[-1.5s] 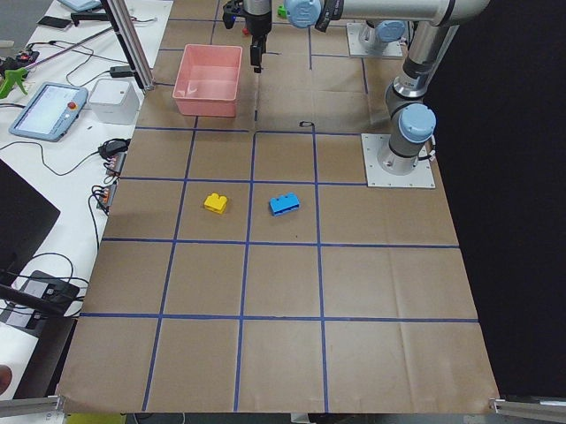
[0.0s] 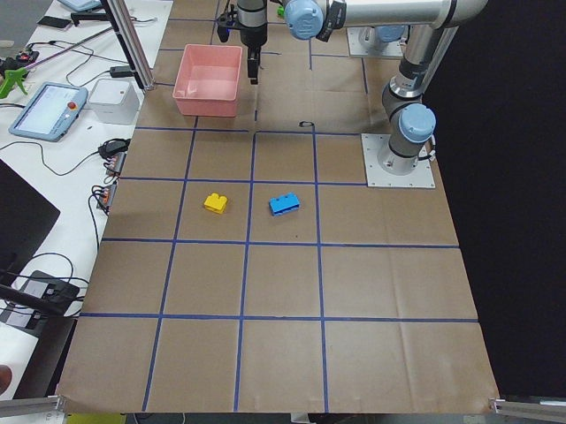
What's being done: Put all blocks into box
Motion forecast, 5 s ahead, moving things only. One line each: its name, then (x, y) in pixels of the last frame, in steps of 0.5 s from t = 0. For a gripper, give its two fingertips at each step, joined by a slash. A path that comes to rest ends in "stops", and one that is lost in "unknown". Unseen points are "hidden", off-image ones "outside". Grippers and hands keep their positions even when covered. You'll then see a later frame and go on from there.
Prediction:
robot's left gripper: (255, 83)/(258, 64) (255, 108)/(252, 87) (267, 141)/(256, 118) (276, 167)/(260, 146) (271, 190)/(256, 171) (273, 202)/(259, 183) (278, 209)/(266, 190) (283, 215)/(272, 196) (285, 214)/(275, 196) (287, 213)/(278, 196) (289, 208)/(284, 199)
robot's right gripper: outside outside outside outside outside outside outside (285, 2)/outside (289, 5)/(274, 2) (290, 7)/(274, 4) (290, 11)/(275, 8)

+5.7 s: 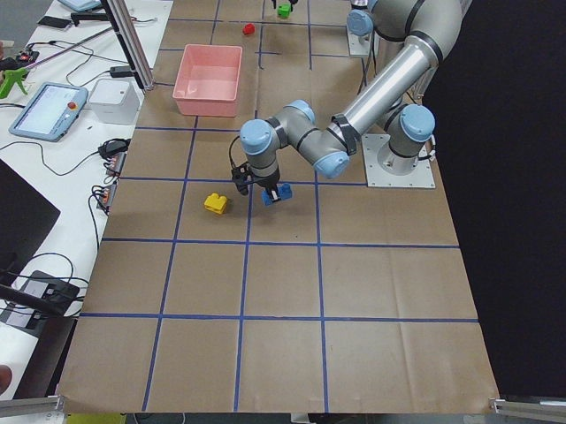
blue block: (277, 193) (254, 154) (230, 115) (219, 94) (215, 84) (211, 74) (213, 80) (216, 86) (218, 91) stops
green block: (284, 11) (284, 11) (284, 11) (283, 11) (283, 10) (282, 10) hidden hidden hidden hidden (210, 29)
robot's left gripper: (274, 201)/(271, 193) (238, 167)/(239, 158) (218, 120)/(221, 113) (212, 85)/(214, 78) (204, 77)/(206, 71) (209, 78)/(209, 71) (206, 70)/(204, 54) (196, 80)/(194, 62) (199, 124)/(200, 102) (205, 172)/(213, 149) (204, 195)/(215, 173)
robot's right gripper: (291, 13)/(276, 10) (289, 13)/(273, 11) (289, 14)/(273, 11) (290, 13)/(275, 10) (289, 12)/(276, 9) (287, 11)/(277, 10) (284, 6)/(277, 4) (281, 1)/outside outside outside (221, 19)/(213, 16)

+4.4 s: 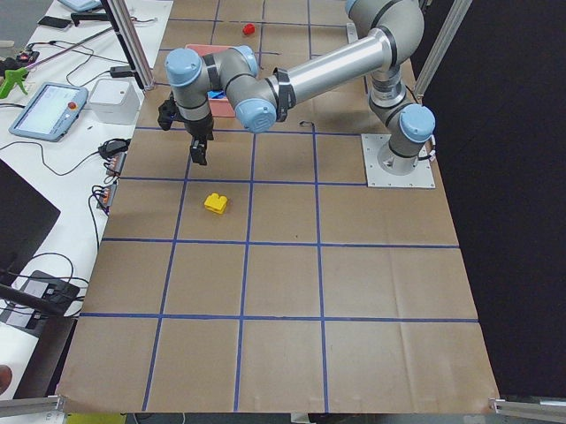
yellow block: (216, 203) (216, 203) (216, 203) (216, 204) (217, 204) (212, 201) (205, 195) (197, 178) (190, 136) (195, 113) (200, 90)
green block: hidden hidden (212, 35) (216, 54) (220, 73) (221, 79) (221, 79) (221, 79) hidden hidden (221, 79)
robot's left gripper: (204, 163)/(210, 140) (204, 189)/(215, 167) (206, 208)/(218, 188) (211, 213)/(223, 194) (213, 213)/(225, 195) (212, 212)/(220, 199) (204, 208)/(212, 196) (191, 187)/(197, 172) (188, 136)/(188, 121) (193, 94)/(191, 82) (202, 88)/(199, 77)
robot's right gripper: outside (227, 10)/(219, 7) (213, 43)/(206, 39) (215, 51)/(203, 44) (214, 40)/(204, 30) (220, 21)/(216, 9) (237, 15)/(233, 3) (250, 25)/(242, 17) (252, 30)/(243, 22) (253, 32)/(243, 24) (252, 32)/(246, 28)

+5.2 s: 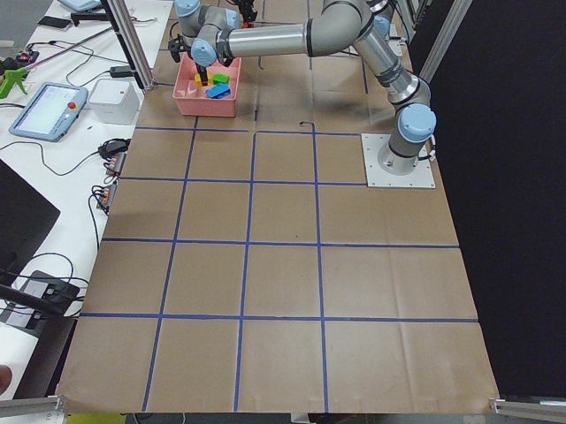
yellow block: (203, 80) (197, 86) (191, 92) (187, 96) stops
red block: (248, 27) hidden hidden hidden (208, 54) (201, 68) (194, 82) (189, 93) stops
robot's left gripper: (205, 86)/(202, 76) (204, 80)/(200, 63) (205, 85)/(204, 68) (234, 80)/(236, 63) (248, 74)/(252, 56) stops
robot's right gripper: (250, 30)/(246, 27) (242, 11)/(238, 8) (228, 15)/(227, 11) (220, 46)/(221, 43) (206, 55)/(208, 50) (206, 52)/(210, 43) (229, 27)/(230, 16) (269, 5)/outside (278, 4)/outside stops

